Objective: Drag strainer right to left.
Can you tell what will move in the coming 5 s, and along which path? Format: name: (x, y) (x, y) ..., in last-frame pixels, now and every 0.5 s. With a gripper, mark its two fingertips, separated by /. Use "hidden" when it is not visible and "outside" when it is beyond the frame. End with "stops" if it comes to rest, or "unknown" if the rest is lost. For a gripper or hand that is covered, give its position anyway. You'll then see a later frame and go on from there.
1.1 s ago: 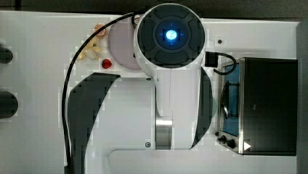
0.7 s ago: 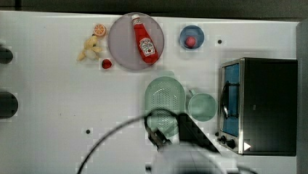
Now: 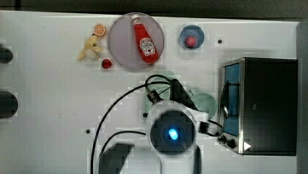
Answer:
green oval strainer: (165, 106) (165, 106) (163, 106) (160, 105) (156, 104) (147, 104) (133, 103) (114, 101) (98, 101) (83, 103) (70, 104)
gripper: (171, 123)/(155, 100) (158, 128)/(152, 107) (155, 109)/(152, 89) (153, 118)/(151, 99) (141, 114)/(138, 95) (129, 114)/(127, 95) (117, 112)/(117, 92) (99, 110)/(98, 91) (79, 110)/(78, 91) (71, 110)/(72, 91) (66, 114)/(66, 94)

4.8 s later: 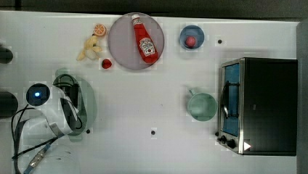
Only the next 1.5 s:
green oval strainer: (73, 104) (66, 103) stops
gripper: (69, 114)/(70, 95) (60, 113)/(61, 94) (57, 113)/(57, 94) (70, 102)/(63, 81)

